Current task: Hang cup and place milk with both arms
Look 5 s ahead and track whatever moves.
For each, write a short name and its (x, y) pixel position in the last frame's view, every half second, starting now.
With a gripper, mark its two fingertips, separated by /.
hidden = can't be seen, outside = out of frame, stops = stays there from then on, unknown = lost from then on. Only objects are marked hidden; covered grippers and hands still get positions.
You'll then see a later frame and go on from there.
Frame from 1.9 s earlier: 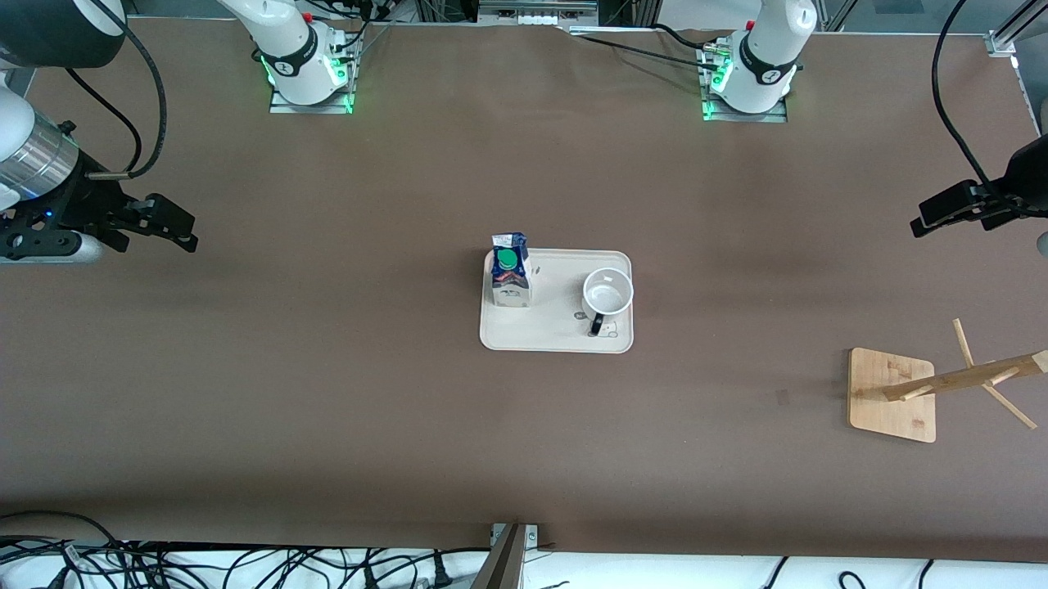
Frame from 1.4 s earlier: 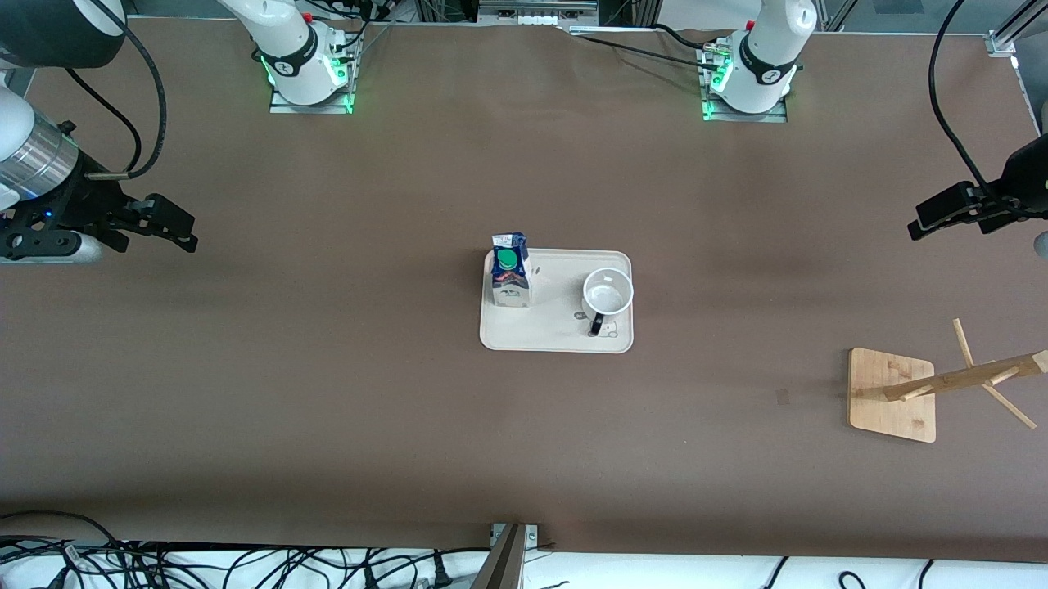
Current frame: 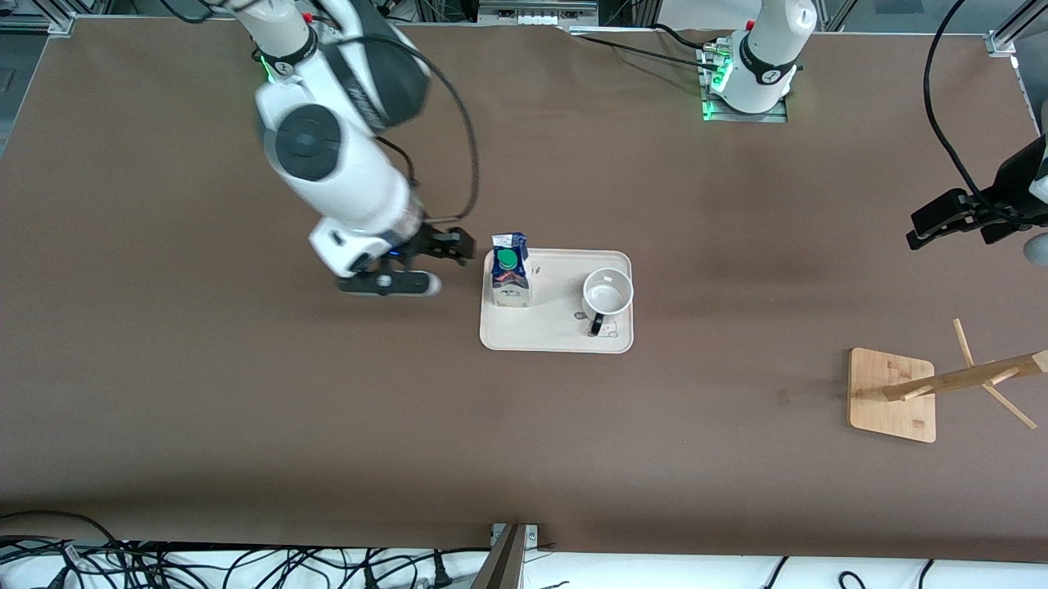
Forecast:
blue and white milk carton: (511, 270) (511, 270) (511, 270) (500, 282) (420, 298) (339, 313) (291, 322) stops
robot's left gripper: (912, 243)/(980, 238) (906, 242)/(974, 238) (903, 244)/(971, 240) (897, 250)/(964, 246) (894, 253)/(961, 249) (824, 260)/(888, 263) (723, 287)/(779, 293) (646, 302)/(695, 309) (593, 278)/(639, 291) (583, 270)/(626, 283) (570, 270)/(612, 285)
robot's right gripper: (410, 259)/(463, 261) (473, 259)/(522, 264) (485, 256)/(531, 262) (487, 265)/(511, 268) (361, 289)/(388, 288) (252, 319)/(275, 316) (265, 322)/(290, 319) (238, 328)/(285, 322) (151, 291)/(209, 285) (95, 231)/(158, 226) (106, 239)/(168, 235)

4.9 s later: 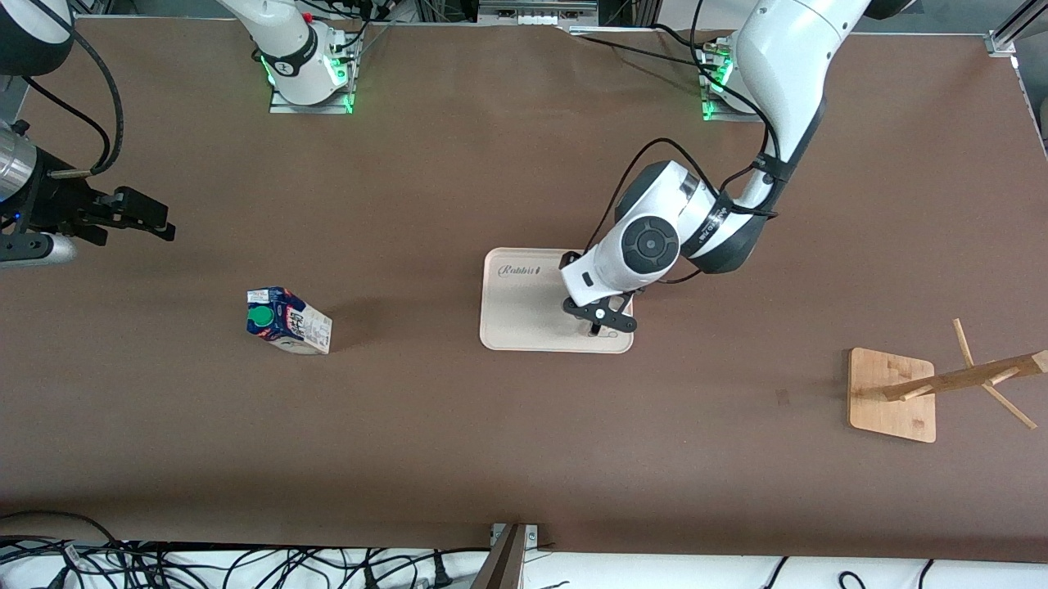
white smiley mug: (608, 294) (608, 294) (608, 294) (606, 292) (605, 290) (677, 312) (766, 340) (846, 357) (904, 364) (932, 364) (933, 356)
robot's left gripper: (574, 270)/(617, 285) (566, 269)/(608, 284) (558, 273)/(599, 288) (568, 277)/(581, 281) (573, 278)/(576, 279) (623, 274)/(627, 275) (724, 318)/(729, 318) (834, 349)/(838, 349) (872, 355)/(876, 355) (905, 358)/(909, 357) (910, 354)/(914, 353)
robot's right gripper: (108, 238)/(170, 234) (95, 250)/(159, 247) (89, 265)/(154, 262) stops

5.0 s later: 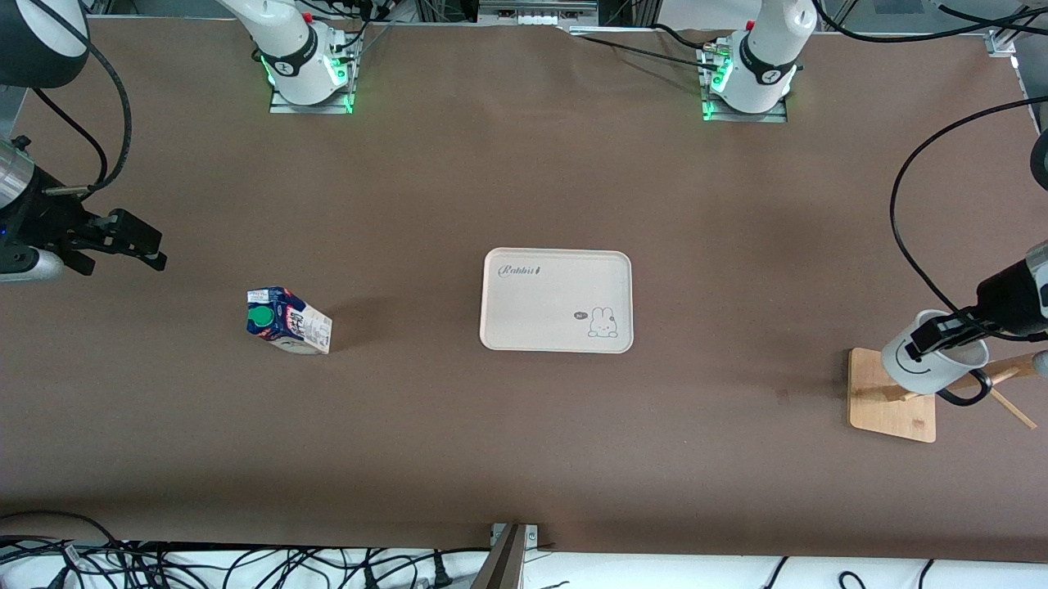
white smiley mug: (932, 357) (949, 353) (964, 353) (985, 399) (962, 384) stops
robot's left gripper: (909, 354)/(913, 354) (924, 352)/(928, 352) (940, 350)/(944, 349) (924, 332)/(951, 334) (934, 284)/(990, 294) (922, 237)/(992, 248) (910, 229)/(980, 240) (932, 239)/(1003, 246) (926, 224)/(998, 229) stops

